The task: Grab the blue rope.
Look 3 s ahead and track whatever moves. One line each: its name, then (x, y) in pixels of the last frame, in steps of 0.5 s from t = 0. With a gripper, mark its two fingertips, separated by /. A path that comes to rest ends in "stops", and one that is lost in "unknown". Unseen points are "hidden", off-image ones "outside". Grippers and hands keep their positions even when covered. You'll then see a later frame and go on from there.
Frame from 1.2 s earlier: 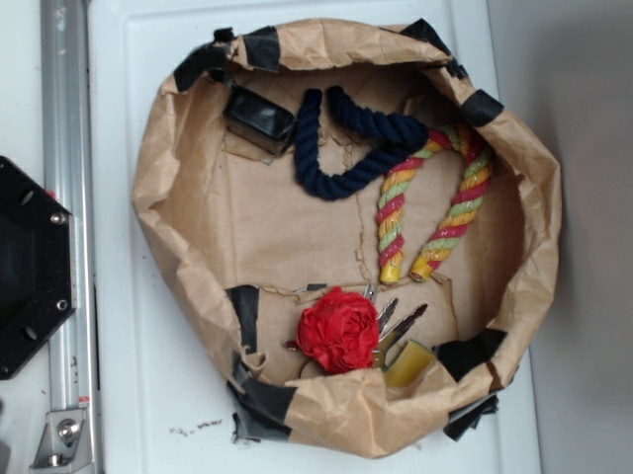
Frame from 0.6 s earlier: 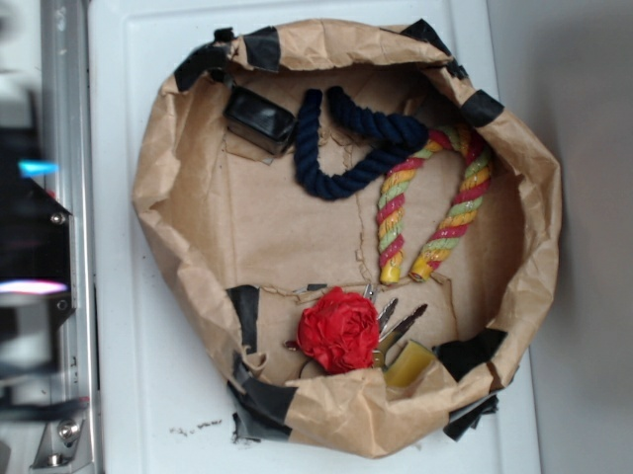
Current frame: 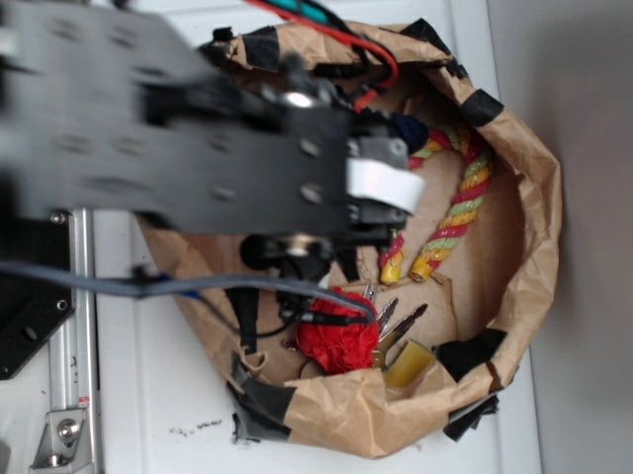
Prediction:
dark blue rope: (354, 142) (354, 142) (354, 142) (354, 142) (353, 141) (351, 133) (350, 126)
black robot gripper: (305, 275)/(305, 128) (303, 224)/(308, 105) (318, 190)/(323, 86) (338, 203)/(328, 95) (346, 188)/(337, 115) (348, 170)/(342, 116) (353, 150)/(347, 93)

